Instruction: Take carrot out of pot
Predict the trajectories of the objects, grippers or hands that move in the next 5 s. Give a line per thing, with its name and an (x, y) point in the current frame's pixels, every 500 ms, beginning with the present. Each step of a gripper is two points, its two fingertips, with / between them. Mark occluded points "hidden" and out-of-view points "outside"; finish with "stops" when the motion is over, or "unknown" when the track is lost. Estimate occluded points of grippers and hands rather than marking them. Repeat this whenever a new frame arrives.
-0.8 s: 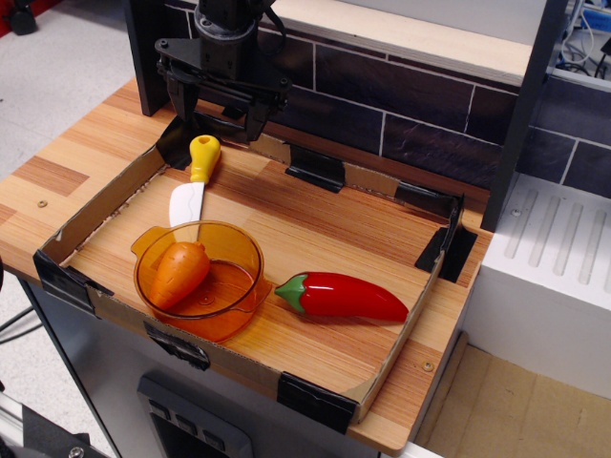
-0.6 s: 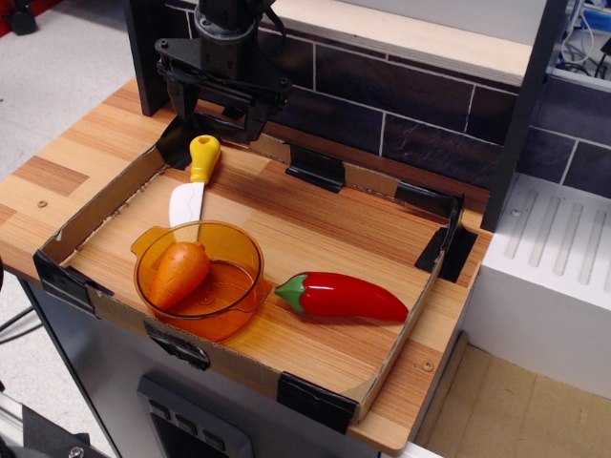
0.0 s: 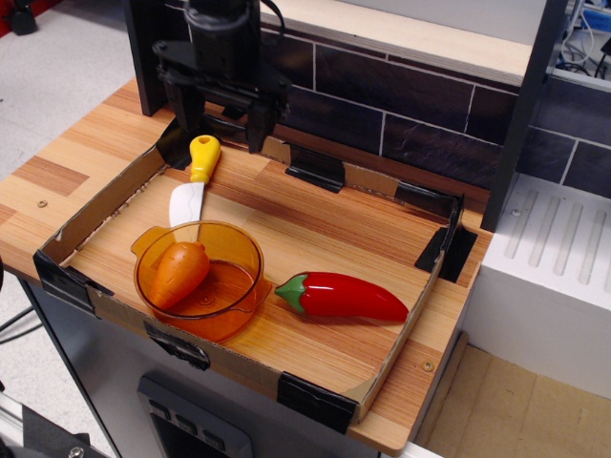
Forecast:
orange toy carrot: (180, 273) (180, 273) (180, 273) (180, 273) (180, 272) (182, 275) (183, 277) (182, 278) (177, 267) (183, 205) (260, 190)
black robot gripper: (189, 133)/(256, 151) (173, 173)/(231, 207) (167, 207)/(220, 250) (173, 229)/(227, 273) (169, 242)/(224, 285) (167, 254)/(222, 297) (167, 263)/(217, 301) (168, 271)/(211, 304) (164, 258)/(207, 290) (166, 197)/(216, 225) (239, 187)/(290, 209)

